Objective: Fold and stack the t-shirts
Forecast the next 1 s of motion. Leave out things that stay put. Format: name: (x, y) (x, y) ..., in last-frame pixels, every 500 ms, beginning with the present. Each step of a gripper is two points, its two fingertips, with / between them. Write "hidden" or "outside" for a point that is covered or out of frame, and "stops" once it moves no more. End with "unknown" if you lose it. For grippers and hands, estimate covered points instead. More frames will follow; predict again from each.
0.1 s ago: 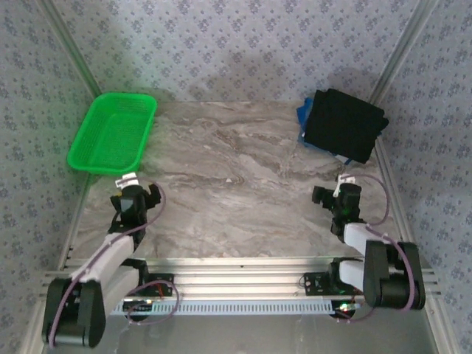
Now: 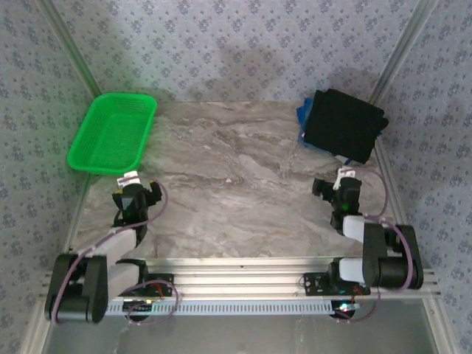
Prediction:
robot's left gripper: (124, 190)/(150, 182) (129, 173)/(152, 166) (137, 175)/(163, 172)
robot's right gripper: (320, 180)/(345, 184) (315, 170)/(340, 171) (315, 169)/(340, 171)

